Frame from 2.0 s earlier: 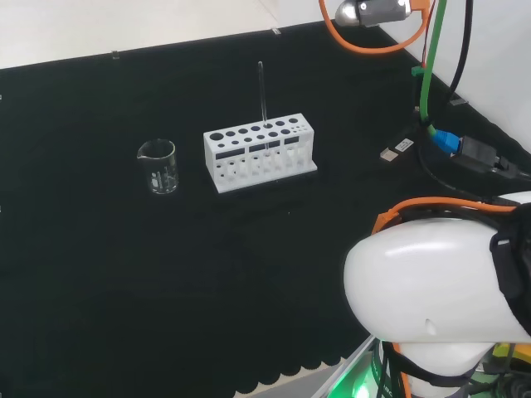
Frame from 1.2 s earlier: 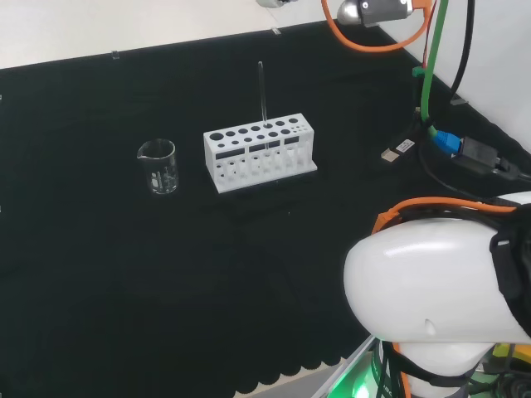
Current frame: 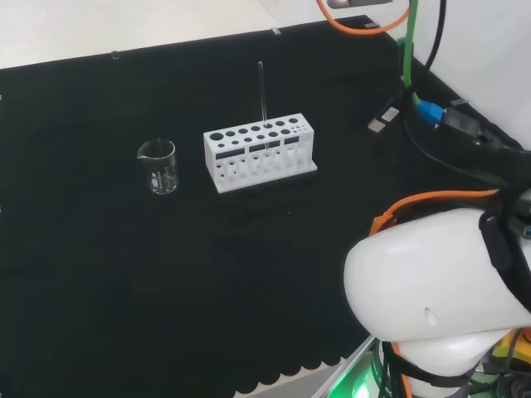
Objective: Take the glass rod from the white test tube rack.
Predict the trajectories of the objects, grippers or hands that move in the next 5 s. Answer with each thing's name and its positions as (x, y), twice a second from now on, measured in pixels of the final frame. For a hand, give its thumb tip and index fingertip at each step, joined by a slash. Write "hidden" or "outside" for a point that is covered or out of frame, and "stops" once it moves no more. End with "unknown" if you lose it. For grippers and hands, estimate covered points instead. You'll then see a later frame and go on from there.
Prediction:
five-fingered robot hand: outside (246, 0)/(250, 0) (240, 7)/(244, 0) (234, 14)/(239, 0) (232, 27)/(237, 0) (240, 38)/(245, 0) (241, 44)/(247, 2) (241, 56)/(246, 17) (241, 69)/(244, 32) (243, 76)/(244, 43) (247, 79)/(245, 51)

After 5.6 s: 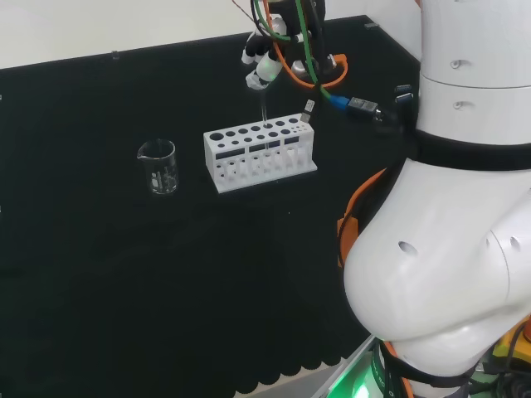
clear glass rod: (264, 110) (264, 110) (264, 110) (264, 110) (264, 109) (264, 105) (265, 100) (261, 84) (252, 74) stops
five-fingered robot hand: (251, 83)/(246, 61) (259, 83)/(254, 68) (260, 82)/(255, 69) (261, 82)/(256, 71) (262, 81)/(257, 71) (264, 77)/(259, 67) (265, 74)/(261, 63) (264, 57)/(260, 45) (261, 45)/(258, 32) (258, 42)/(255, 28) (256, 42)/(254, 29)

